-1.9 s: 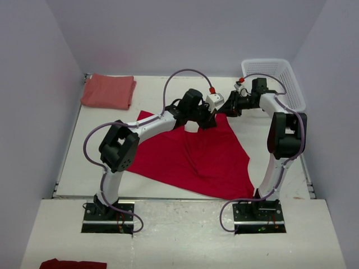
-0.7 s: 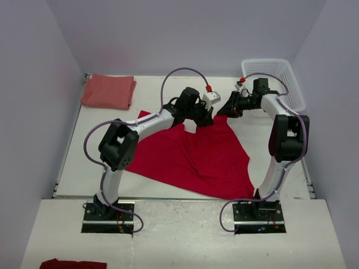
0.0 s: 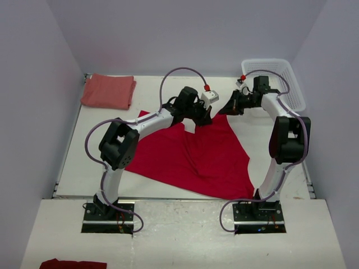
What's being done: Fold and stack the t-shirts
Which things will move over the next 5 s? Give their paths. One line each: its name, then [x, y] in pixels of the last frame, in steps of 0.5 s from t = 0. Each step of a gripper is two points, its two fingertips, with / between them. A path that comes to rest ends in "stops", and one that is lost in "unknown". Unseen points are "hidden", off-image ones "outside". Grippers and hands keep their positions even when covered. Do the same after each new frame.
red t-shirt: [194, 155] [193, 150] [193, 144] [191, 142] [191, 142] [191, 142] [191, 142] [191, 139] stops
robot's left gripper: [212, 123]/[212, 123] [206, 117]/[209, 120] [178, 106]/[186, 108] [148, 102]/[157, 102] [133, 108]/[142, 108] [127, 112]/[132, 112] [132, 111]/[133, 111] [128, 118]/[128, 118] [126, 112]/[126, 112] [124, 107]/[124, 107] [126, 109]/[126, 109]
robot's right gripper: [219, 113]/[219, 113] [220, 100]/[220, 100] [223, 87]/[223, 87] [224, 90]/[224, 90] [224, 92]/[224, 92] [223, 92]/[223, 92] [223, 93]/[223, 93] [225, 87]/[225, 87] [225, 82]/[225, 82] [223, 91]/[223, 91] [226, 91]/[226, 91]

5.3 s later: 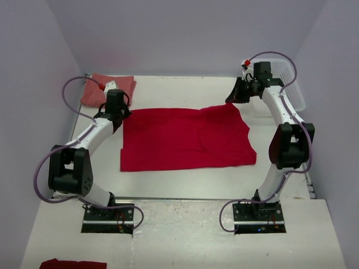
red t-shirt: [189, 138] [189, 143] [189, 147] stops
robot's left gripper: [125, 111]/[125, 111] [121, 121]/[121, 121] [120, 131]/[120, 131] [120, 135]/[120, 135] [119, 144]/[122, 143] [115, 137]/[121, 134] [127, 135]/[130, 135] [134, 133]/[137, 133] [138, 131]/[140, 131] stops
robot's right gripper: [226, 101]/[226, 101] [230, 110]/[230, 110] [232, 123]/[232, 123] [237, 130]/[237, 130] [238, 134]/[238, 134] [236, 139]/[236, 139] [235, 147]/[238, 148] [218, 125]/[225, 127] [213, 131]/[219, 132] [213, 134]/[217, 135] [215, 135]/[215, 135]

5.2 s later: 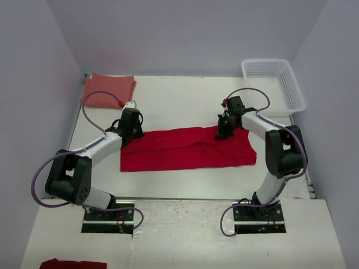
red t-shirt: [190, 148] [190, 148] [190, 148] [190, 148] [190, 148] [189, 149] [188, 149] [186, 149] [185, 149] stops
robot's left gripper: [138, 132]/[141, 132] [139, 132]/[141, 131] [146, 132]/[146, 132] [145, 131]/[145, 131] [135, 131]/[135, 131] [134, 132]/[134, 132] [125, 133]/[128, 133] [123, 133]/[127, 132] [123, 133]/[123, 133] [121, 132]/[121, 132] [122, 126]/[122, 126]
robot's right gripper: [214, 139]/[214, 139] [205, 157]/[206, 157] [206, 152]/[210, 152] [206, 143]/[206, 143] [203, 152]/[206, 151] [202, 155]/[204, 155] [195, 155]/[200, 154] [187, 166]/[190, 165] [187, 166]/[187, 166] [185, 167]/[185, 166] [189, 159]/[191, 158]

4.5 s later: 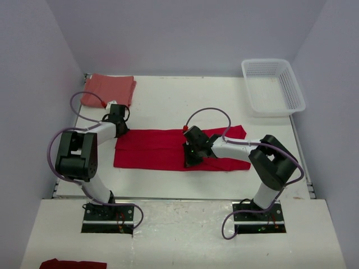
red t-shirt: [183, 149] [183, 149] [183, 149] [183, 149] [183, 149] [183, 149] [184, 147] [188, 149] [191, 151] stops
robot's left gripper: [121, 132]/[121, 132] [121, 127]/[121, 127] [125, 129]/[126, 129] [121, 130]/[121, 130] [141, 140]/[141, 140] [143, 143]/[143, 143] [155, 160]/[155, 160] [172, 169]/[172, 169] [170, 153]/[170, 153] [209, 134]/[209, 134] [213, 124]/[213, 124]
robot's right gripper: [185, 167]/[185, 166] [190, 161]/[192, 161] [190, 136]/[200, 134] [211, 138]/[211, 138] [209, 149]/[209, 149] [205, 148]/[205, 148] [204, 130]/[204, 130] [200, 113]/[200, 113] [223, 77]/[223, 77] [227, 123]/[227, 123] [215, 163]/[215, 163]

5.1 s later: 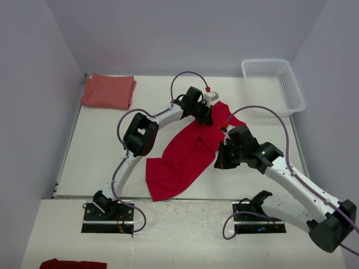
red t-shirt: [191, 151] [190, 150] [186, 141] [180, 137] [178, 136] stops
robot's left gripper: [213, 125]/[213, 125] [213, 123]/[213, 123] [197, 110]/[197, 110] [185, 103]/[185, 103] [173, 97]/[173, 97] [172, 95]/[172, 95] [170, 94]/[170, 94] [172, 95]/[172, 95] [179, 83]/[179, 83] [153, 115]/[153, 115] [152, 142]/[153, 142]
robot's right gripper: [215, 165]/[215, 165] [207, 165]/[207, 165] [178, 164]/[178, 164] [176, 172]/[176, 172] [177, 175]/[177, 175] [182, 172]/[182, 172] [188, 168]/[188, 168] [191, 168]/[191, 168] [193, 169]/[194, 169] [203, 183]/[211, 183] [197, 187]/[203, 188]

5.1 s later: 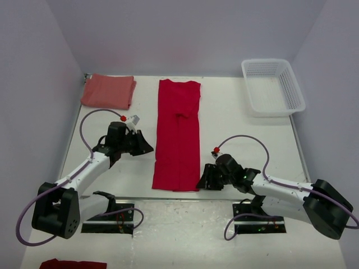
robot's left gripper: [152, 149]/[153, 149] [151, 152]/[152, 151] [150, 159]/[152, 159] [152, 169]/[155, 168] [152, 178]/[157, 177] [154, 189]/[157, 188] [157, 189]/[161, 187] [159, 188]/[159, 188] [157, 188]/[157, 188] [156, 189]/[156, 189] [159, 181]/[159, 181]
robot's right gripper: [196, 187]/[202, 188] [195, 189]/[198, 189] [195, 189]/[195, 189] [199, 188]/[199, 188] [200, 189]/[200, 189] [200, 188]/[200, 188] [200, 187]/[200, 187] [200, 188]/[200, 188] [203, 187]/[203, 187] [202, 188]/[202, 188] [195, 181]/[195, 181]

